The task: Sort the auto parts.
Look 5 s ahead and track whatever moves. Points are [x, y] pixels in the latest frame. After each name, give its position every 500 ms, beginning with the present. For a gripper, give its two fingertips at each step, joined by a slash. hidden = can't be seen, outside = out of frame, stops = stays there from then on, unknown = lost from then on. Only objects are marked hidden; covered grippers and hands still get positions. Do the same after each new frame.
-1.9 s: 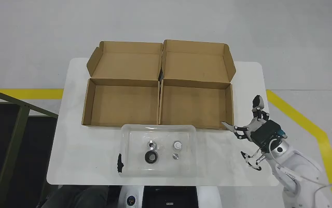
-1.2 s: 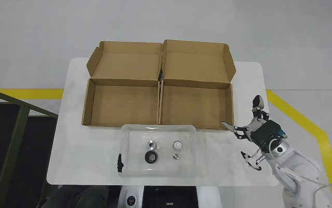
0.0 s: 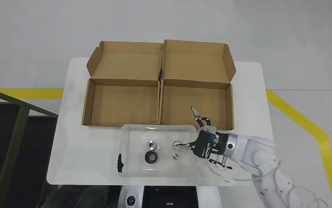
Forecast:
white plastic bottle: [177, 146] [177, 146] [177, 146] [177, 146] [177, 146] [177, 146] [176, 146] [166, 144] [160, 134] [168, 114] [171, 102]
robot's right gripper: [176, 147]/[189, 109] [172, 162]/[177, 124] [173, 167]/[175, 129] [174, 164]/[175, 132] [174, 158]/[175, 136] [174, 154]/[175, 139] [171, 152]/[172, 141] [162, 150]/[163, 138] [156, 142]/[158, 127] [165, 121]/[169, 107] [167, 105]/[171, 92]

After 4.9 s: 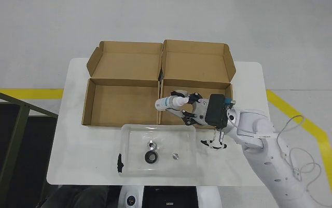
white plastic bottle: [171, 103] [174, 96] [177, 90] [176, 93] stops
robot's right gripper: [167, 109]/[171, 95] [172, 94]/[177, 84] [173, 93]/[178, 84] [171, 94]/[176, 86] [170, 95]/[175, 86] [167, 105]/[182, 75] [169, 126]/[180, 88] [173, 153]/[177, 114] [176, 168]/[174, 130] [175, 171]/[171, 135] [177, 170]/[171, 136]

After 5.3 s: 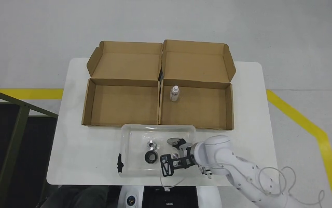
small vial with silver cap: [176, 157] [173, 156] [164, 151] [159, 141] [167, 127] [175, 114] [181, 101] [184, 96] hidden hidden hidden
robot's right gripper: [177, 168]/[171, 139] [174, 157]/[173, 154] [164, 152]/[164, 148] [154, 144]/[154, 140] [161, 127]/[162, 123] [174, 113]/[175, 109] [178, 103]/[179, 99] [183, 96]/[184, 93] [186, 98]/[187, 96] [185, 102]/[186, 100] [185, 102]/[186, 99]

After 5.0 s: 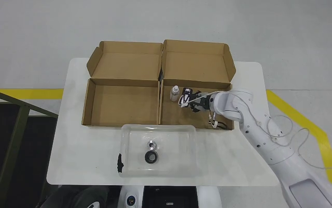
robot's right gripper: [185, 102]/[186, 99] [185, 101]/[186, 99] [182, 105]/[185, 94] [179, 108]/[183, 96] [168, 127]/[171, 113] [153, 149]/[154, 134] [151, 148]/[151, 134] [156, 148]/[155, 135] [155, 149]/[154, 136] [151, 150]/[150, 137] [150, 150]/[149, 136]

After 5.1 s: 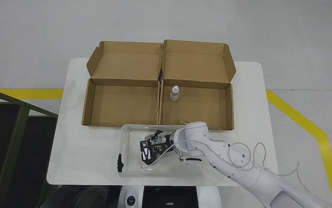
silver metal bushing: [151, 144] [148, 142] [144, 137] [144, 130] [147, 118] [147, 112] hidden hidden hidden hidden hidden
robot's right gripper: [150, 150]/[148, 137] [146, 147]/[145, 137] [140, 146]/[140, 135] [142, 135]/[143, 123] [144, 123]/[145, 111] [143, 111]/[145, 100] [145, 102]/[147, 93] [141, 102]/[144, 92] stops

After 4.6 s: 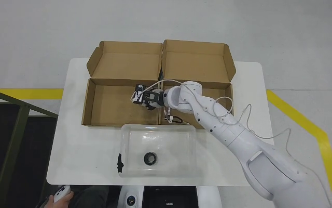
black bearing ring: [150, 159] [150, 159] [150, 159] [150, 159] [150, 159] [150, 159] [150, 159] [150, 159] [150, 158] [148, 158] [145, 154]
robot's right gripper: [140, 103]/[142, 95] [141, 105]/[143, 93] [136, 108]/[138, 94] [133, 122]/[135, 104] [137, 141]/[137, 122] [146, 158]/[145, 138] [151, 168]/[149, 145] [153, 171]/[150, 145] [151, 170]/[149, 144] [147, 165]/[145, 151] [143, 163]/[141, 148]

